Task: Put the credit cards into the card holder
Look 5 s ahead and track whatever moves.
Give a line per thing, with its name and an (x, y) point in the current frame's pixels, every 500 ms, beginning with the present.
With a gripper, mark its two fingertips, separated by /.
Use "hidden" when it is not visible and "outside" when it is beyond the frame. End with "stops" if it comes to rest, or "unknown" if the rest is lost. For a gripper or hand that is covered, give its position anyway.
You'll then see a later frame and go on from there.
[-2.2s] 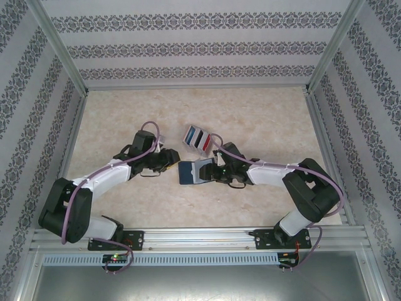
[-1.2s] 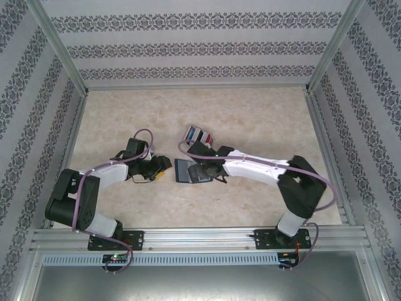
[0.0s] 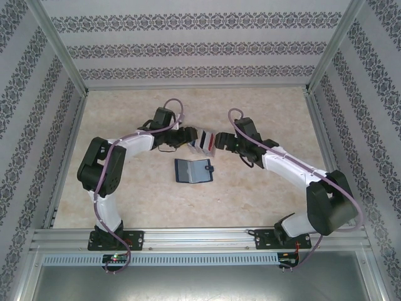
clear plastic card rack: (203, 142) (208, 142) (214, 143) (218, 143) (220, 143) (222, 142) stops
robot's left gripper: (189, 141)/(198, 137) (199, 147)/(207, 144) (171, 148)/(180, 144) (166, 152)/(175, 148) (166, 153)/(176, 149) (168, 158)/(178, 154) (168, 165)/(177, 162) stops
robot's right gripper: (219, 140)/(238, 143) (216, 140)/(234, 141) (210, 143)/(226, 141) (215, 141)/(227, 137) (222, 138)/(222, 138) (221, 136)/(222, 136) (221, 137)/(221, 137) (221, 139)/(222, 139) (221, 139)/(228, 136) (220, 140)/(231, 137) (218, 142)/(229, 140)

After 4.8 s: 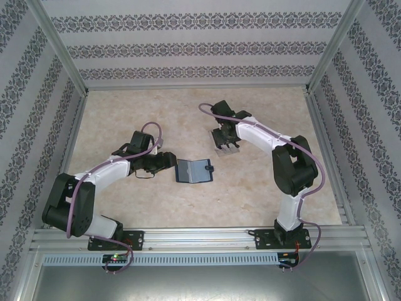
clear plastic card rack: (224, 142) (224, 142) (225, 141) (227, 141) (229, 141) (230, 140) stops
robot's left gripper: (167, 167)/(177, 163) (166, 166)/(176, 162) (166, 166)/(176, 162) (166, 167)/(175, 164) (165, 169)/(175, 165) (166, 171)/(175, 167) (167, 169)/(177, 165) (168, 168)/(177, 164) (168, 169)/(178, 165) (170, 165)/(179, 162) (176, 156)/(184, 152)
robot's right gripper: (220, 140)/(231, 138) (217, 142)/(230, 140) (222, 143)/(234, 140) (227, 140)/(236, 137) (230, 138)/(236, 136) (232, 139)/(234, 138) (233, 139)/(233, 139) (233, 137)/(234, 137) (232, 139)/(233, 139) (233, 138)/(234, 138) (235, 133)/(235, 133)

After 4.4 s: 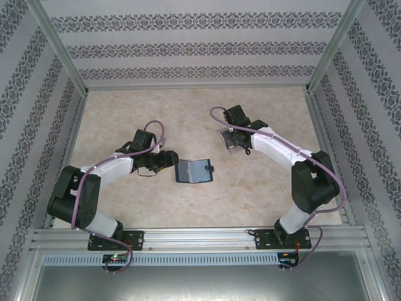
pale pink credit card: hidden hidden hidden (213, 137) (206, 138) (205, 139) (205, 151) (202, 164) (196, 173) (195, 171) (193, 170)
robot's left gripper: (170, 165)/(179, 162) (174, 159)/(183, 155) (188, 150)/(195, 146) (197, 141)/(202, 137) (201, 137)/(203, 135) (203, 135)/(203, 135) (201, 141)/(203, 137) (176, 167)/(182, 165) (173, 178)/(174, 178) stops
robot's right gripper: (234, 138)/(234, 138) (235, 132)/(235, 132) (230, 137)/(231, 137) (219, 141)/(219, 141) (210, 142)/(210, 142) (207, 143)/(210, 145) (209, 145)/(209, 145) (205, 172)/(205, 172) (200, 175)/(201, 175) (198, 172)/(199, 172) (196, 172)/(197, 173)

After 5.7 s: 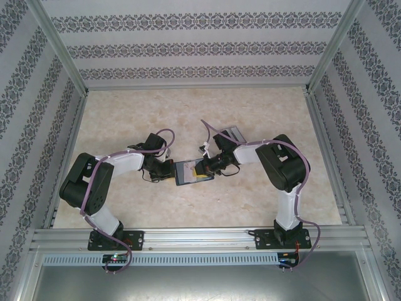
robot's left gripper: (174, 177)/(174, 177) (174, 177)/(174, 177) (174, 177)/(174, 177) (174, 176)/(174, 176) (174, 176)/(174, 176) (166, 168)/(168, 167) (169, 166)/(172, 165) (170, 166)/(173, 165) (171, 165)/(174, 165) (171, 165)/(174, 165) (159, 164)/(164, 163)
robot's right gripper: (194, 175)/(194, 175) (188, 173)/(190, 174) (194, 170)/(197, 171) (191, 171)/(191, 171) (190, 169)/(192, 170) (204, 160)/(210, 160) (201, 177)/(209, 177) (196, 175)/(204, 175) (185, 173)/(192, 173) (180, 171)/(186, 170) (209, 142)/(220, 140)

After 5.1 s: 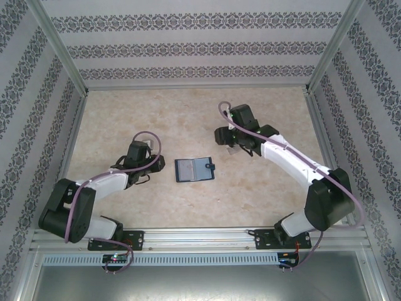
clear plastic card rack: (232, 139) (233, 139) (233, 139) (234, 139) (235, 138) (235, 138) (235, 138) (235, 138) (236, 137) (236, 137) (242, 135)
robot's right gripper: (218, 136)/(231, 134) (218, 141)/(231, 135) (227, 139)/(239, 131) (230, 136)/(238, 132) (233, 135)/(234, 134) (232, 135)/(239, 131) (232, 139)/(241, 133) (233, 137)/(242, 131) (235, 135)/(237, 133) (233, 133)/(233, 132) (221, 152)/(221, 152)

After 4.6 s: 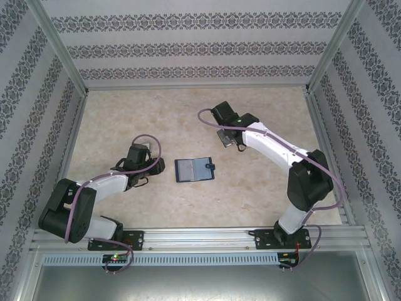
black credit card: hidden (211, 160) (200, 169) (197, 170) (193, 168) (190, 168) (187, 169) (182, 170) stops
robot's left gripper: (152, 164)/(162, 163) (162, 162)/(171, 161) (169, 168)/(174, 167) (172, 169)/(174, 168) (172, 168)/(174, 168) (172, 167)/(173, 167) (171, 167)/(172, 167) (169, 166)/(170, 166) stops
robot's right gripper: (233, 134)/(234, 133) (215, 160)/(215, 160) (203, 169)/(204, 169) (202, 170)/(202, 170) (197, 167)/(197, 167) (191, 169)/(192, 170) (195, 173)/(196, 173) (185, 172)/(189, 173) (196, 169)/(203, 170) (195, 174)/(203, 175) (185, 172)/(193, 173)

